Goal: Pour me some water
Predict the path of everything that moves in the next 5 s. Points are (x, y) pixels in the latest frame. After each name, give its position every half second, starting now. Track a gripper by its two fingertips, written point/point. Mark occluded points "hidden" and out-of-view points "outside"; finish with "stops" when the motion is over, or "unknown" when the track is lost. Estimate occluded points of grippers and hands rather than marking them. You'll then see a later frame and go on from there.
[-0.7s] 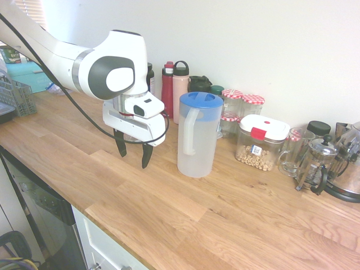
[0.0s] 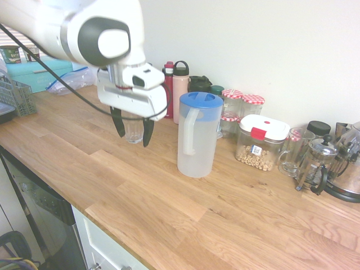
translucent pitcher with blue lid: (199, 134) (199, 134) (199, 134) (199, 134) (199, 134) (200, 134) (198, 133) (195, 128) (193, 120) (175, 108) (153, 109)
gripper: (147, 142)/(125, 133) (175, 96)/(145, 91) (209, 111)/(178, 105) (210, 125)/(180, 119) (210, 128)/(182, 123) (206, 127)/(185, 123) (198, 127)/(189, 125) (195, 127)/(192, 126) (193, 116)/(189, 116) (177, 98)/(173, 98) (158, 93)/(154, 93)

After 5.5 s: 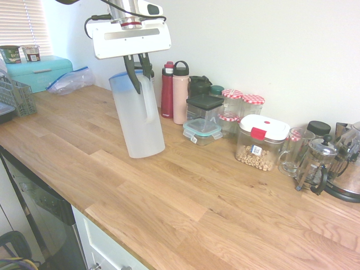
translucent pitcher with blue lid: (138, 114) (146, 117) (152, 119) (156, 119) (154, 117) (163, 100) (177, 94) (189, 107) (200, 127) (200, 135) (200, 136)
gripper: (147, 90)/(144, 91) (154, 90)/(150, 91) (158, 91)/(156, 93) (160, 92)/(157, 94) (159, 91)/(157, 93) (171, 79)/(168, 80) (189, 78)/(185, 79) (204, 103)/(199, 103) (209, 121)/(205, 121) (208, 131)/(204, 131) (212, 132)/(199, 131)

